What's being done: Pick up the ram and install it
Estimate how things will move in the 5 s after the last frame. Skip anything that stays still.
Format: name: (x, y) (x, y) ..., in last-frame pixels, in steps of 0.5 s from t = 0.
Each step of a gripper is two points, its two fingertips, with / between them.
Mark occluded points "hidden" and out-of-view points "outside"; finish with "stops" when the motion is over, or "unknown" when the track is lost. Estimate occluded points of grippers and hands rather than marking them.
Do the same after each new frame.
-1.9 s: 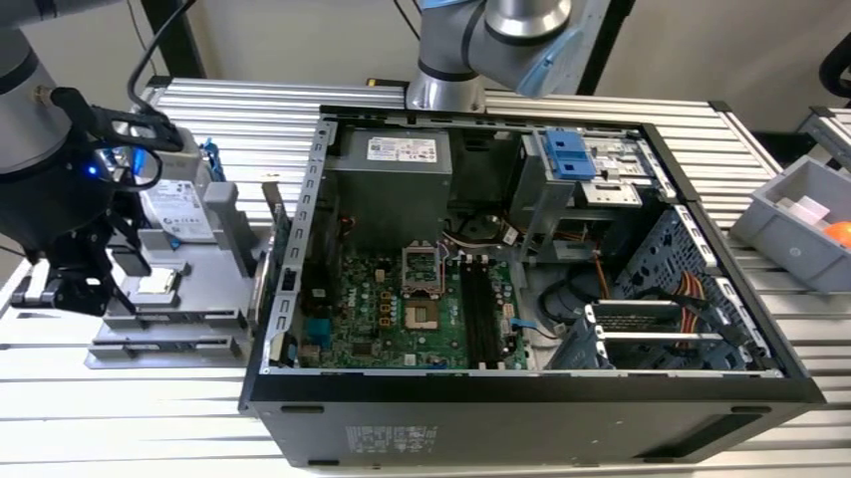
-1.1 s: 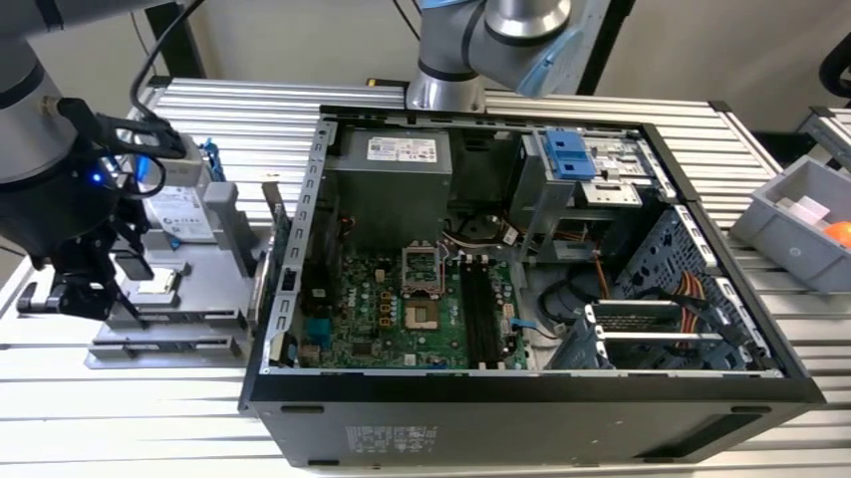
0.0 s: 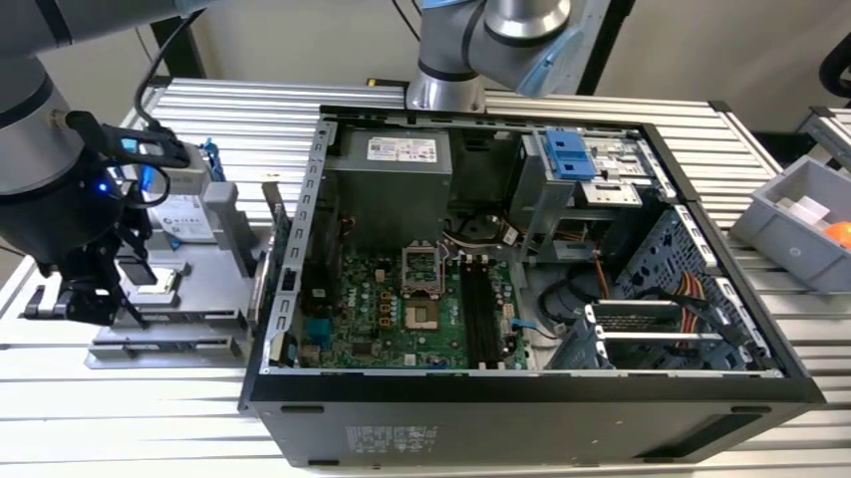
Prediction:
gripper: (146, 256)/(112, 337) (147, 259)/(114, 339) (150, 261)/(117, 341) (151, 262)/(119, 342) (153, 264)/(121, 344) (154, 267)/(123, 346) (155, 269)/(124, 348) (156, 271)/(125, 351) (157, 274)/(127, 353) stops

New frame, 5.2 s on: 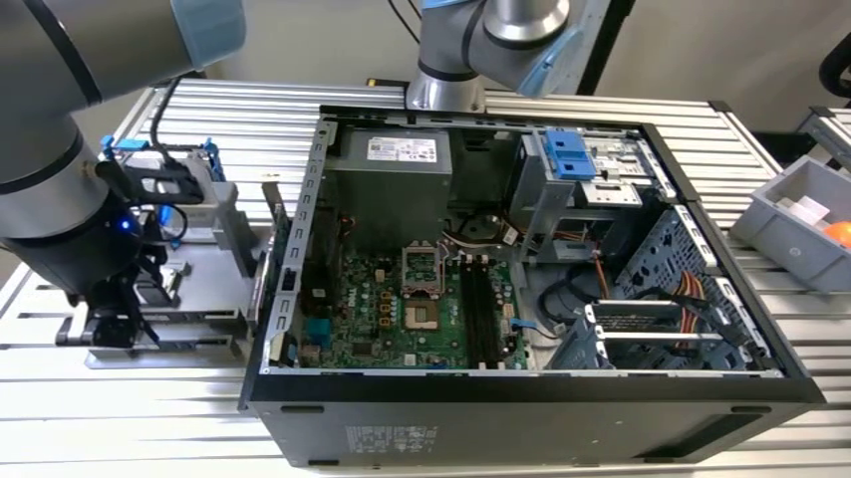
gripper: (161, 280)/(131, 358) (162, 282)/(133, 360) (163, 284)/(134, 362) (164, 286)/(135, 364) (164, 289)/(136, 367) (166, 291)/(138, 369) (167, 294)/(140, 371) (169, 296)/(142, 373) (170, 298)/(143, 375) stops

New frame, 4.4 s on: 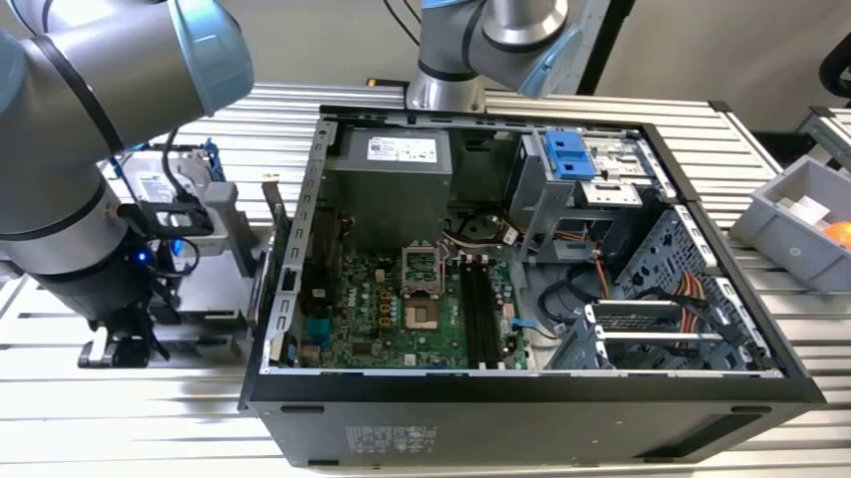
gripper: (170, 300)/(144, 376) (171, 302)/(145, 378) (172, 304)/(146, 379) (173, 304)/(147, 379) (173, 304)/(147, 379) (172, 308)/(148, 376) (165, 345)/(165, 345) stops

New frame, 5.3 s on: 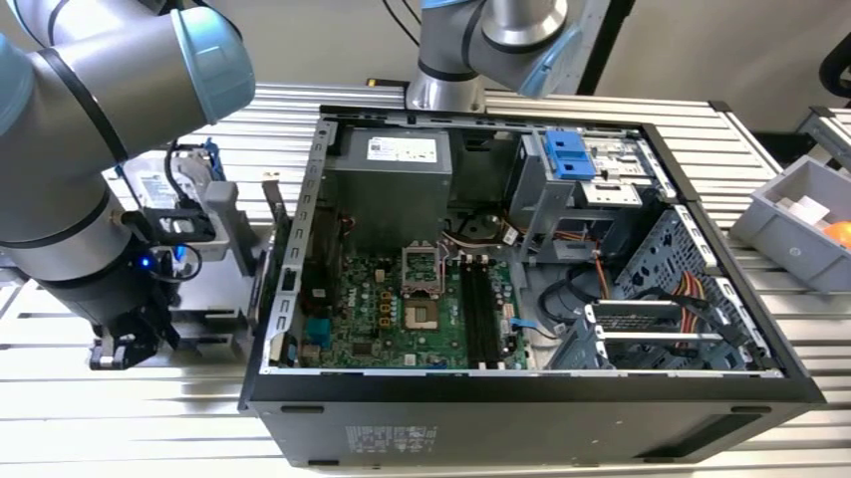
RAM stick: (164, 345) (164, 345) (163, 344) (161, 341) (160, 340) (159, 339) (158, 339) (156, 336) (154, 334) stops
gripper: (165, 345)/(165, 345) (165, 345)/(165, 345) (164, 344)/(164, 344) (163, 342)/(163, 342) (162, 341)/(162, 341) (161, 340)/(161, 340) (161, 340)/(161, 340) (160, 339)/(160, 339) (158, 337)/(158, 337) (154, 331)/(154, 331) (152, 328)/(152, 328)

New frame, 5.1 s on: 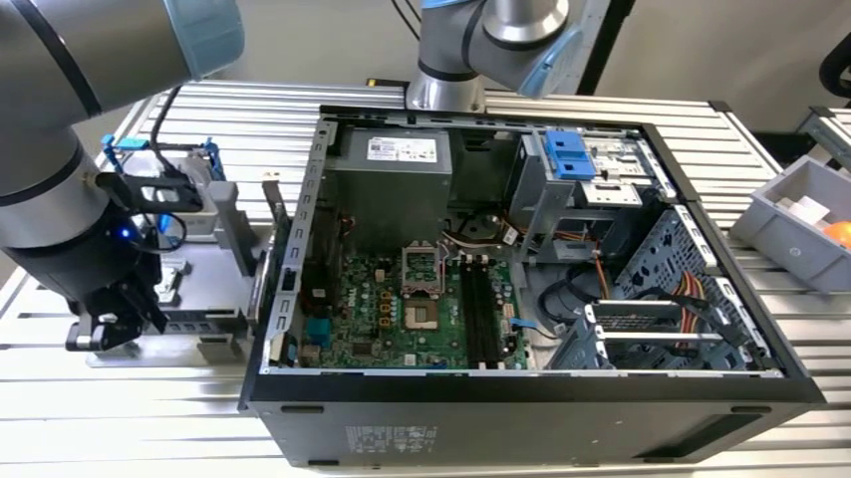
RAM stick: (150, 328) (149, 325) (147, 322) (145, 320) (143, 317) (141, 314) (139, 311) (137, 309) (135, 306) (132, 303) (130, 299)
gripper: (152, 328)/(152, 328) (150, 325)/(150, 325) (148, 322)/(148, 322) (145, 319)/(145, 319) (143, 316)/(143, 316) (141, 313)/(141, 313) (138, 310)/(138, 310) (136, 308)/(136, 308) (134, 305)/(134, 305) (132, 302)/(132, 302) (129, 298)/(129, 298)

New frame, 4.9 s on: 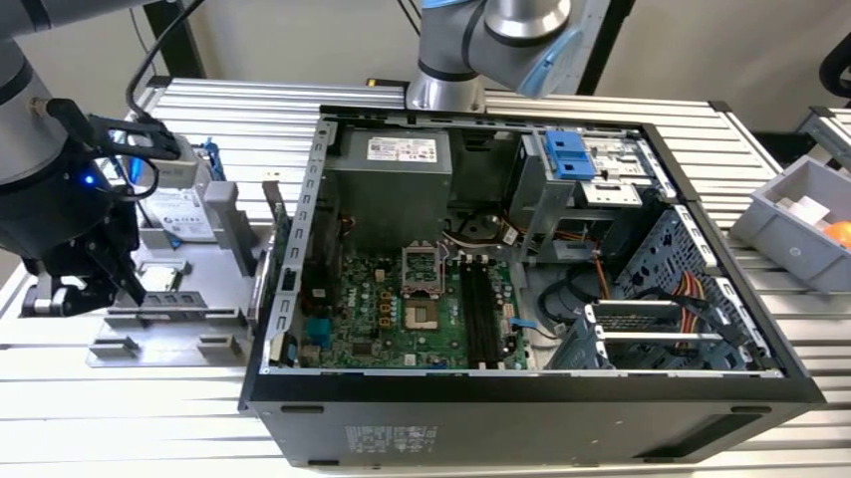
RAM stick: (130, 300) (128, 297) (126, 294) (124, 291) (122, 288) (120, 285) (118, 282) (116, 279) (114, 275) (111, 272) (106, 266)
gripper: (130, 299)/(130, 299) (127, 296)/(127, 296) (125, 293)/(125, 293) (123, 290)/(123, 290) (120, 287)/(120, 287) (118, 284)/(118, 284) (116, 282)/(116, 282) (114, 278)/(114, 278) (111, 274)/(111, 274) (107, 270)/(107, 270) (103, 264)/(103, 264)

